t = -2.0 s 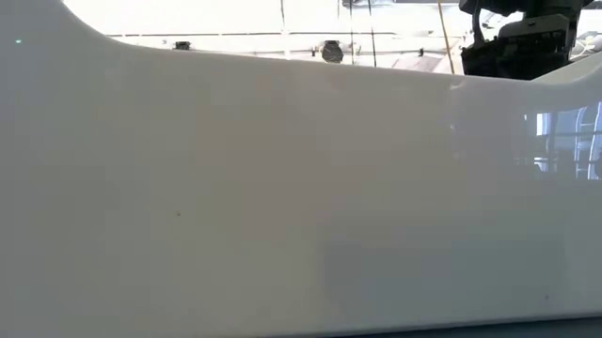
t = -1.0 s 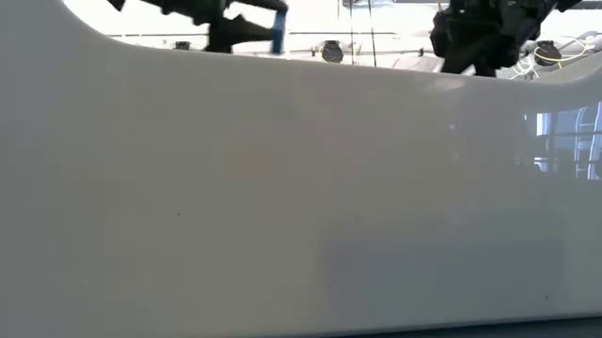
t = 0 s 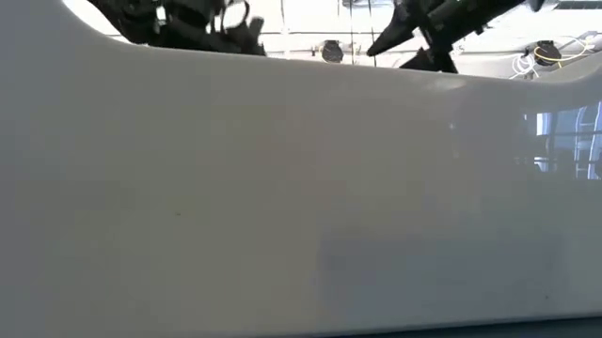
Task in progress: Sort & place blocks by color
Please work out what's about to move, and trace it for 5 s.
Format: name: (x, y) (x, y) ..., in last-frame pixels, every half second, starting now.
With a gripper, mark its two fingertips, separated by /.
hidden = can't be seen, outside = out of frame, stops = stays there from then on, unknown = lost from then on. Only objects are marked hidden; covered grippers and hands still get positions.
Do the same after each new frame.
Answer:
left gripper: (273, 99)/(268, 111) (246, 150)/(243, 158) (243, 155)/(239, 162) (272, 116)/(259, 133) (281, 89)/(267, 114) (282, 84)/(268, 111) (287, 80)/(275, 100) (293, 73)/(290, 68) (275, 88)/(271, 91) (257, 102)/(252, 113) (251, 122)/(246, 135)
right gripper: (368, 54)/(388, 75) (362, 103)/(378, 115) (381, 131)/(395, 141) (401, 163)/(411, 168) (404, 173)/(412, 177) (386, 151)/(392, 158) (332, 72)/(342, 87) (336, 24)/(347, 42) outside outside outside

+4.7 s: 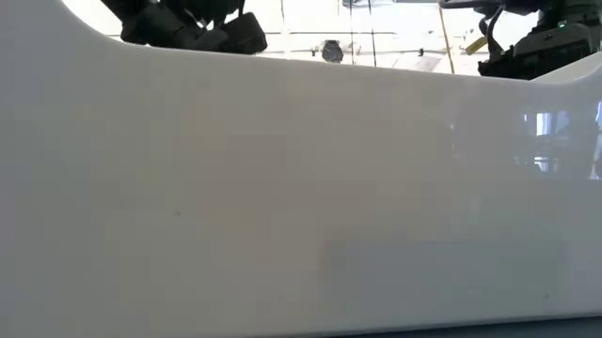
left gripper: (249, 108)/(245, 122) (252, 131)/(247, 143) (254, 151)/(249, 160) (281, 105)/(274, 113) (316, 21)/(304, 32) (299, 8)/(289, 19) (281, 100)/(275, 110) (281, 122)/(274, 132) (302, 106)/(293, 120) (274, 119)/(266, 131) (253, 145)/(248, 155)
right gripper: outside outside outside outside outside (389, 41)/(400, 70) (362, 36)/(373, 67) (362, 55)/(381, 77) (367, 56)/(387, 79) (379, 71)/(401, 89) (382, 74)/(404, 92)

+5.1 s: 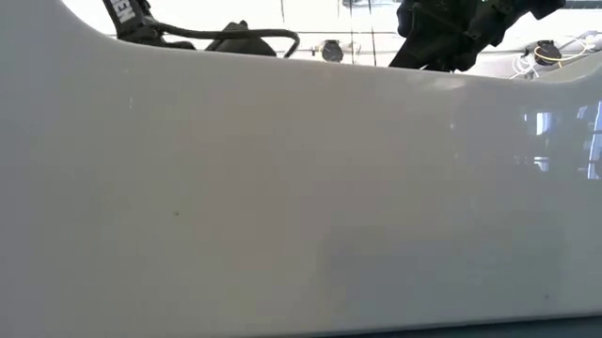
white plastic bin: (301, 188) (301, 188) (301, 188) (301, 188) (301, 188) (301, 188) (303, 188) (305, 188) (311, 185) stops
green block: hidden hidden hidden hidden hidden hidden (245, 31) (246, 12) hidden hidden hidden
left gripper: (249, 150)/(245, 160) outside outside outside outside outside (247, 3)/(246, 58) (259, 1)/(257, 19) outside outside outside
right gripper: (383, 74)/(404, 92) (387, 77)/(408, 94) (391, 80)/(411, 96) (395, 83)/(414, 98) (391, 45)/(398, 58) (386, 8)/(383, 18) outside outside outside outside outside

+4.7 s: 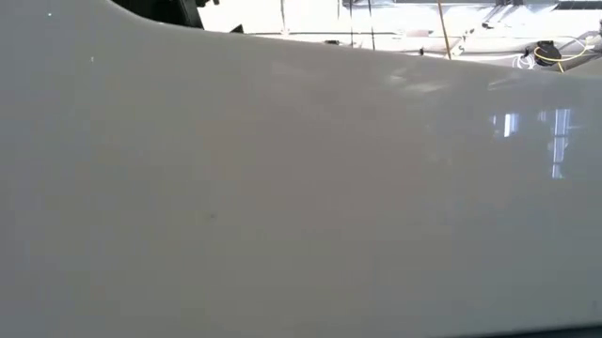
left gripper: outside outside outside outside outside (369, 0)/(363, 1) (378, 0)/(371, 0) (378, 0)/(371, 1) outside (245, 0)/(245, 9) outside
right gripper: outside outside outside outside outside outside outside outside outside (378, 0)/(374, 3) (381, 0)/(387, 33)

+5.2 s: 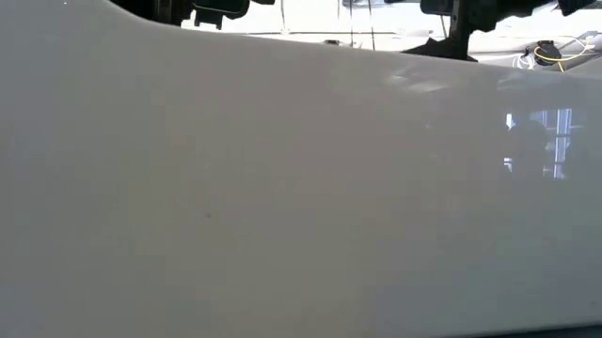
right gripper: (384, 0)/(397, 53) (385, 3)/(398, 54) (386, 7)/(399, 55) (381, 16)/(398, 57) (372, 30)/(394, 63) (366, 41)/(391, 70) stops

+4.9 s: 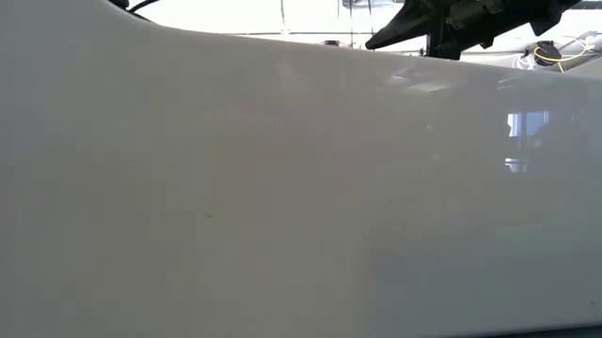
right gripper: (365, 45)/(390, 73) (365, 45)/(390, 73) (365, 45)/(390, 73) (365, 45)/(390, 73) (365, 45)/(390, 73) (365, 45)/(390, 73) (361, 23)/(372, 54) (357, 0)/(355, 36) (393, 44)/(400, 69) (414, 70)/(428, 89) outside

